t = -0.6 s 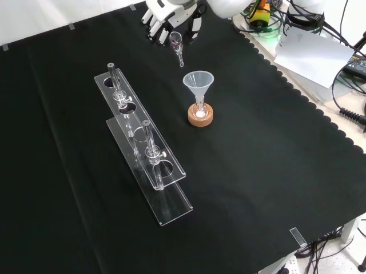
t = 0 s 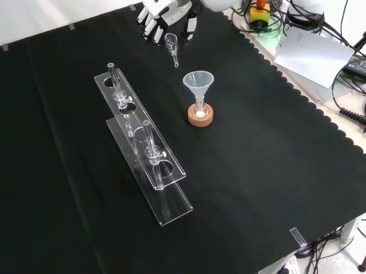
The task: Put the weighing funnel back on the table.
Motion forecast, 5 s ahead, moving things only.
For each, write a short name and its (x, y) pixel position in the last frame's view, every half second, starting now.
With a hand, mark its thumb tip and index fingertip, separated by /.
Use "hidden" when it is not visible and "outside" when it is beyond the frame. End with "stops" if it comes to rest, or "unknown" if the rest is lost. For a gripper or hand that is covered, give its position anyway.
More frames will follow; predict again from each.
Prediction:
glass weighing funnel: (173, 48) (165, 52) (157, 55) (148, 58) (143, 63) (141, 68) (140, 74) (137, 80) (135, 81) (134, 83) (133, 84)
five-fingered robot hand: (185, 44)/(160, 45) (177, 48)/(151, 49) (169, 52)/(143, 52) (161, 54)/(134, 55) (156, 58)/(129, 59) (152, 64)/(126, 65) (151, 70)/(125, 72) (149, 77)/(122, 78) (147, 79)/(121, 79) (146, 81)/(120, 81) (145, 82)/(119, 82)

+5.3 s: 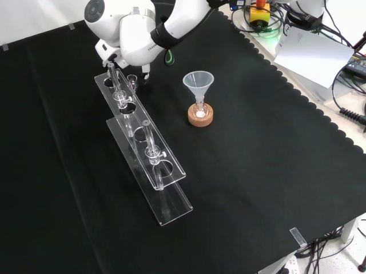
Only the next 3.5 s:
five-fingered robot hand: (145, 83)/(118, 83) (146, 83)/(119, 82) (144, 81)/(116, 78) (144, 77)/(115, 73) (146, 70)/(114, 67) (148, 64)/(113, 61) (156, 56)/(121, 53) (166, 47)/(130, 44)

